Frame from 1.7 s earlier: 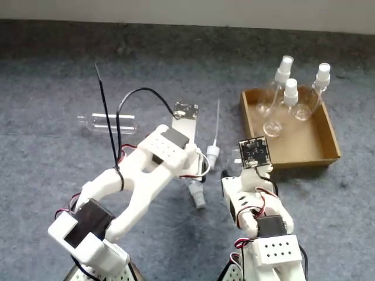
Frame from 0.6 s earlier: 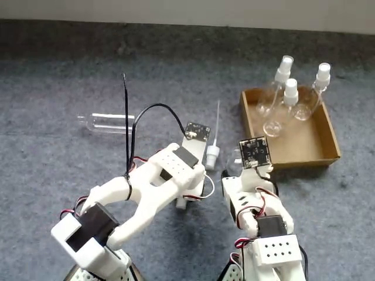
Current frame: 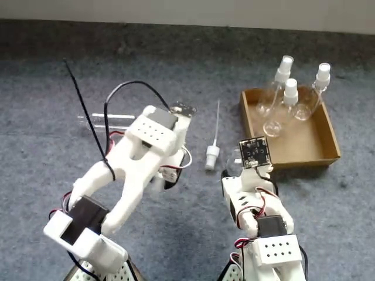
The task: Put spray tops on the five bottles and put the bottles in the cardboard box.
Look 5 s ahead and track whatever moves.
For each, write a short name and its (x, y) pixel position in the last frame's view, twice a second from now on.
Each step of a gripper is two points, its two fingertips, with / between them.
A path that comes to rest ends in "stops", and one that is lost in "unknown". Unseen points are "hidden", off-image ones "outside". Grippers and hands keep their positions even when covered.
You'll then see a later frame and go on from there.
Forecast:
white spray top with tube: (166, 169) (145, 170) (133, 168) (134, 171) (134, 172) (134, 172) (134, 172) (134, 172) (134, 173) (131, 180) (124, 182)
left gripper: (156, 180)/(166, 186) (130, 174)/(134, 183) (116, 167)/(115, 178) (116, 167)/(116, 178) (111, 153)/(116, 163) (106, 155)/(116, 161) (106, 176)/(127, 171) (112, 186)/(155, 150) (114, 182)/(154, 146) (112, 180)/(134, 160) (109, 173)/(121, 165)

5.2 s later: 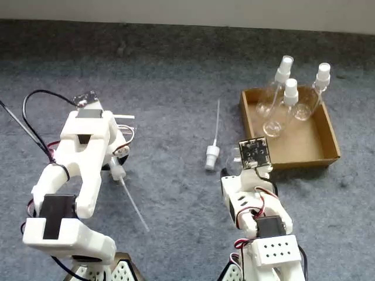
white spray top with tube: (122, 181) (125, 162) (121, 135) (125, 88) (154, 76) (157, 70) (162, 71) (170, 79) (177, 107) (183, 134) (181, 140)
clear plastic bottle: (238, 163) (218, 162) (182, 164) (182, 161) (190, 156) stops
left gripper: (108, 169)/(121, 162) (117, 143)/(131, 143) (111, 110)/(126, 110) (111, 67)/(131, 66) (139, 55)/(161, 53) (143, 49)/(164, 47) (149, 50)/(170, 48) (159, 58)/(180, 57) (165, 88)/(185, 89) (169, 119)/(187, 121) (165, 126)/(183, 129)
right gripper: (224, 168)/(250, 162) (204, 166)/(229, 157) (165, 163)/(191, 149) (163, 158)/(189, 145) (171, 152)/(197, 141) stops

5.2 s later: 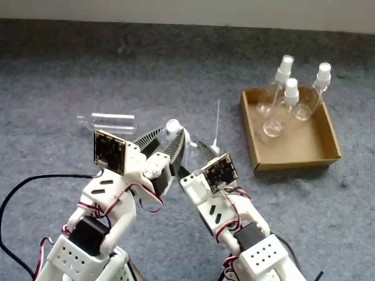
left gripper: (165, 126)/(183, 128) (164, 124)/(181, 128) (164, 127)/(181, 130) (165, 130)/(182, 133) (167, 131)/(183, 135) (168, 132)/(184, 136) (167, 141)/(190, 150) (159, 144)/(188, 154) (151, 136)/(180, 144) (146, 125)/(174, 132) (143, 119)/(168, 124)

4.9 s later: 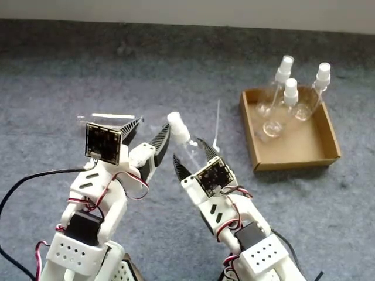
white spray top with tube: (183, 135) (182, 135) (182, 136) (184, 133) (191, 126) (198, 120) (177, 123) (167, 128) stops
clear plastic bottle: (192, 156) (191, 156) (191, 156) (193, 154) (196, 150) (200, 145) (182, 149) (172, 153) stops
left gripper: (143, 117)/(169, 123) (143, 125)/(163, 130) (143, 133)/(156, 137) (147, 144)/(156, 147) (157, 158)/(167, 162) (168, 173)/(177, 177) (165, 179)/(176, 184) (153, 170)/(163, 174) (156, 170)/(166, 175) (172, 183)/(182, 190) (166, 177)/(176, 183)
right gripper: (174, 153)/(197, 138) (174, 153)/(197, 138) (174, 153)/(197, 138) (175, 151)/(199, 137) (178, 144)/(203, 133) (182, 138)/(206, 129) (162, 142)/(188, 130) (151, 146)/(178, 133) stops

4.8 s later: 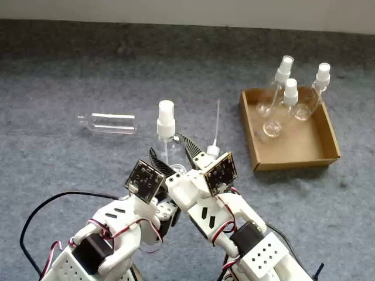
white spray top with tube: (166, 129) (169, 128) (176, 113) (175, 101) (150, 97) (126, 108) (137, 111) (149, 113) (165, 100) (153, 87) (105, 97)
clear plastic bottle: (171, 153) (173, 151) (177, 136) (176, 124) (154, 123) (133, 133) (144, 136) (154, 138) (168, 125) (157, 112) (113, 122)
left gripper: (171, 182)/(182, 188) (158, 170)/(168, 174) (160, 166)/(168, 169) (160, 163)/(168, 166) (156, 164)/(165, 166) (148, 159)/(158, 162) (141, 152)/(151, 154) (134, 145)/(143, 147) (133, 144)/(142, 145) (133, 144)/(142, 145) (129, 144)/(138, 145)
right gripper: (151, 147)/(178, 133) (152, 143)/(181, 131) (156, 128)/(187, 116) (155, 116)/(188, 105) (135, 119)/(165, 105) (113, 130)/(142, 114) (124, 131)/(152, 116) (134, 133)/(162, 118) (147, 117)/(178, 105) (138, 106)/(167, 94) (93, 119)/(122, 102)

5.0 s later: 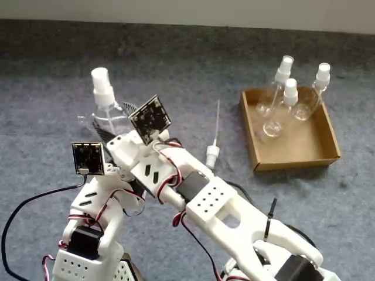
white spray top with tube: (105, 97) (115, 111) (153, 106) (209, 88) (289, 86) (328, 98) (340, 101) (338, 102) (335, 103) (333, 105) (336, 114)
clear plastic bottle: (113, 122) (116, 129) (149, 123) (203, 107) (276, 107) (311, 116) (321, 120) (320, 121) (318, 121) (316, 123) (318, 130)
left gripper: (129, 144)/(138, 145) (114, 142)/(124, 141) (107, 137)/(117, 135) (106, 130)/(115, 128) stops
right gripper: (93, 119)/(122, 102) (93, 123)/(127, 106) (128, 114)/(163, 101) (185, 95)/(218, 89) (263, 91)/(293, 93) (300, 102)/(328, 109) (311, 106)/(336, 114) (312, 107)/(335, 115) (311, 108)/(333, 116) (310, 108)/(335, 118) (311, 108)/(348, 125)

